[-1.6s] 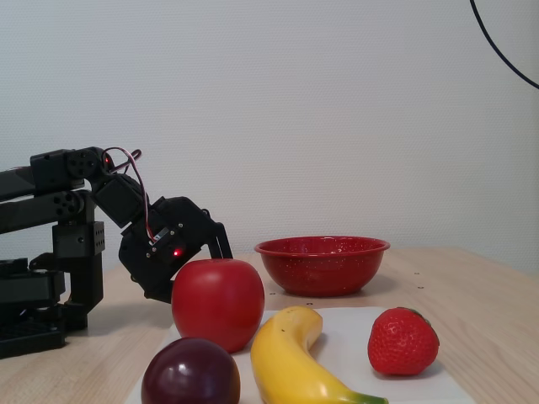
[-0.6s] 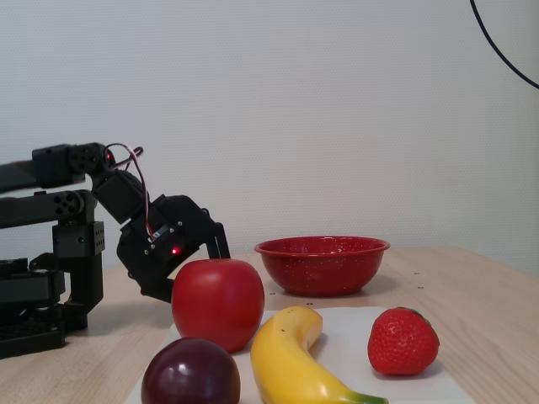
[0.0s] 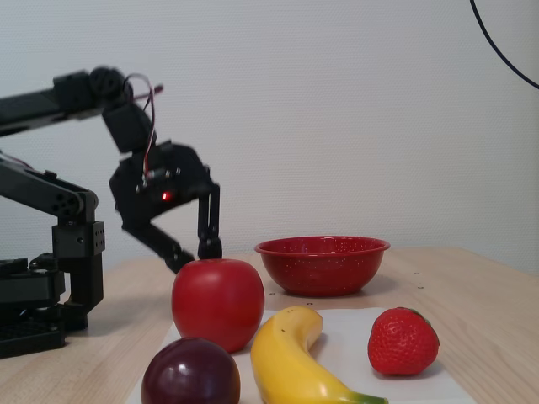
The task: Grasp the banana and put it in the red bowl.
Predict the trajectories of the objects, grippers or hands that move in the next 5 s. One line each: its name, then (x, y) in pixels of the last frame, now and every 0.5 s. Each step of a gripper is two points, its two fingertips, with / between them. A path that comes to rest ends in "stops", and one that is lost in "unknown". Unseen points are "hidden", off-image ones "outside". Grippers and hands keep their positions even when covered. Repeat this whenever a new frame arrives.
yellow banana: (295, 362) (295, 362) (295, 362) (295, 362) (295, 362) (295, 362) (295, 362) (297, 363) (298, 363) (312, 336) (322, 304)
black robot gripper: (199, 279)/(210, 272) (220, 237)/(234, 231) (241, 195)/(258, 189) (251, 221)/(271, 216) (224, 283)/(309, 275) (213, 324)/(343, 312) (229, 351)/(351, 337) (238, 363)/(344, 353) (248, 375)/(337, 368) (257, 350)/(340, 338) (263, 319)/(343, 302)

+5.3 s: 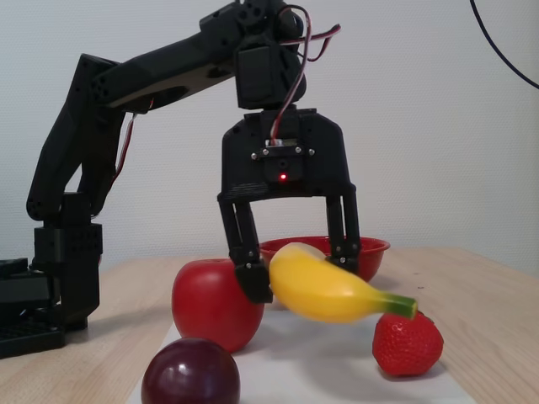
yellow banana: (323, 287) (365, 194) (341, 191) (325, 194) (340, 224) (338, 239) (331, 240) (313, 245) stops
black robot gripper: (264, 303)/(343, 286) (307, 232)/(368, 203) (289, 223)/(336, 197) (281, 223)/(315, 199) (306, 252)/(335, 227) (305, 248)/(331, 225) (302, 225)/(315, 219) (291, 252)/(305, 247) (261, 304)/(275, 300) (224, 318)/(238, 313) (225, 311)/(237, 304)

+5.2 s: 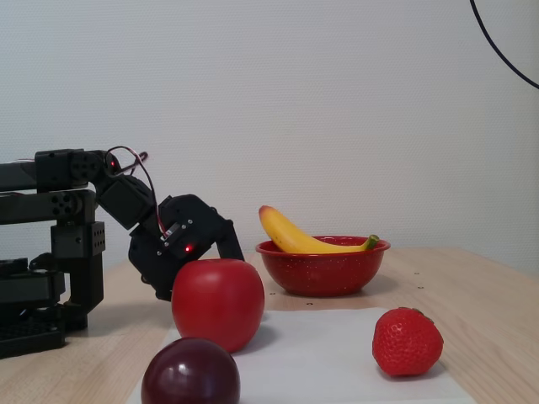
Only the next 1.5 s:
black robot gripper: (237, 309)/(248, 300) (222, 309)/(232, 300) stops

